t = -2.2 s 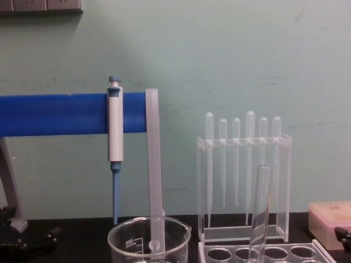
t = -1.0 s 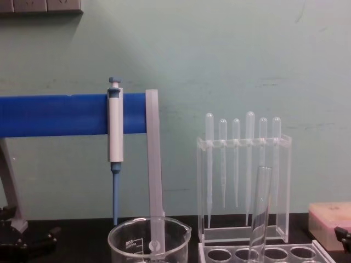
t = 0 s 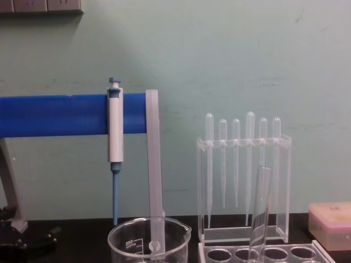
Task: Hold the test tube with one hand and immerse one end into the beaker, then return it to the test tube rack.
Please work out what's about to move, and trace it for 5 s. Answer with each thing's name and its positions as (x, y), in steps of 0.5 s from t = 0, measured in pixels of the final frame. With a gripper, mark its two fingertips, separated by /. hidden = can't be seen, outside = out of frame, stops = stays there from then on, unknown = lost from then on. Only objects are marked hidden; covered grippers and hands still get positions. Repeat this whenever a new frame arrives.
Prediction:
glass test tube: (258, 237) (258, 237) (258, 237) (258, 237) (258, 237) (258, 237) (256, 222) (254, 206) (253, 188) (254, 170) (255, 168)
robot's right gripper: outside outside (285, 206)/(322, 196) (247, 194)/(283, 194) (234, 196)/(266, 196) (237, 191)/(254, 191) (246, 190)/(254, 190) (240, 168)/(249, 167) (235, 135)/(244, 133) (236, 119)/(245, 117) (236, 119)/(245, 117)

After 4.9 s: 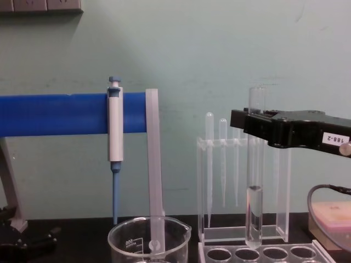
glass test tube: (255, 168) (255, 168) (250, 165) (225, 148) (188, 140) (163, 164) (149, 187) (149, 207) (148, 221) (146, 230) (146, 230)
robot's right gripper: (236, 119)/(245, 117) (236, 120)/(245, 118) (236, 120)/(245, 118) (207, 96)/(216, 94) (155, 82)/(165, 80) (126, 110)/(136, 107) (129, 142)/(139, 139) (129, 163)/(139, 160) (127, 176)/(137, 173) (126, 186)/(136, 182) (127, 186)/(137, 182)

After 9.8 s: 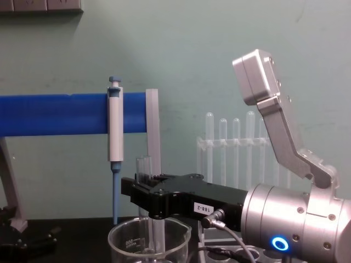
glass test tube: (146, 229) (146, 229) (146, 229) (146, 229) (146, 229) (146, 229) (146, 229) (146, 229) (145, 214) (147, 178) (163, 137)
robot's right gripper: (127, 185)/(137, 181) (127, 185)/(137, 181) (127, 185)/(137, 181) (127, 185)/(137, 181) (127, 185)/(137, 181) (127, 185)/(137, 181) (127, 185)/(137, 181) (127, 185)/(137, 181) (124, 171)/(134, 167) (124, 131)/(135, 128) (142, 87)/(152, 85)

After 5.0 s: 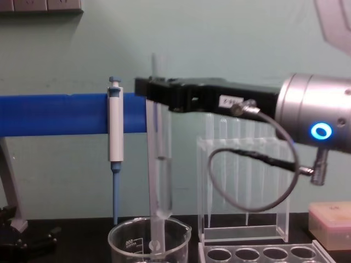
glass test tube: (163, 137) (206, 128) (243, 156) (256, 182) (254, 197) (249, 212) (247, 227) (248, 234) (258, 238) (266, 241) (266, 241)
robot's right gripper: (142, 87)/(152, 85) (187, 79)/(197, 78) (226, 107)/(235, 105) (236, 135)/(245, 132) (235, 150)/(244, 147) (229, 164)/(238, 161) (227, 183)/(236, 179) (229, 192)/(238, 188) (221, 192)/(244, 183) (234, 153)/(274, 139) (308, 126)/outside

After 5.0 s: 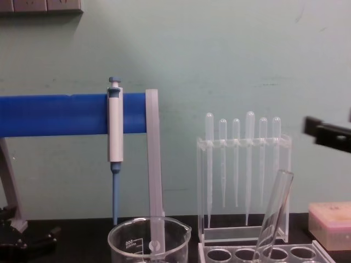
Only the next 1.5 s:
robot's right gripper: (308, 126)/outside outside (347, 241)/outside (335, 255)/outside

